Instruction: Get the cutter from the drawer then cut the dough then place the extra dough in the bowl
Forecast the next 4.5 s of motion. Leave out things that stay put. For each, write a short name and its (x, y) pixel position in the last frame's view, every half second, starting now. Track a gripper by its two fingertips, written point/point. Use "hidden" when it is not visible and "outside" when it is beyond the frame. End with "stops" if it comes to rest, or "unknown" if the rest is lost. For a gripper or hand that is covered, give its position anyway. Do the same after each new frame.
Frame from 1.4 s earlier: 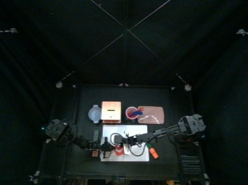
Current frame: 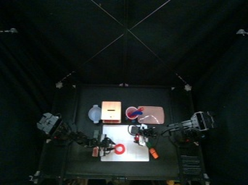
red dough ring: (120, 149) (120, 149) (120, 149) (120, 149) (120, 149) (120, 149) (119, 147) (113, 120) (103, 113) (95, 113)
robot's left gripper: (116, 141)/(115, 149) (116, 141)/(117, 148) (119, 139)/(119, 147) (119, 140)/(118, 148) (120, 140)/(119, 148) (120, 141)/(119, 147) (120, 142)/(119, 147) (114, 115)/(115, 120) (95, 105)/(97, 109) (96, 107)/(99, 113)

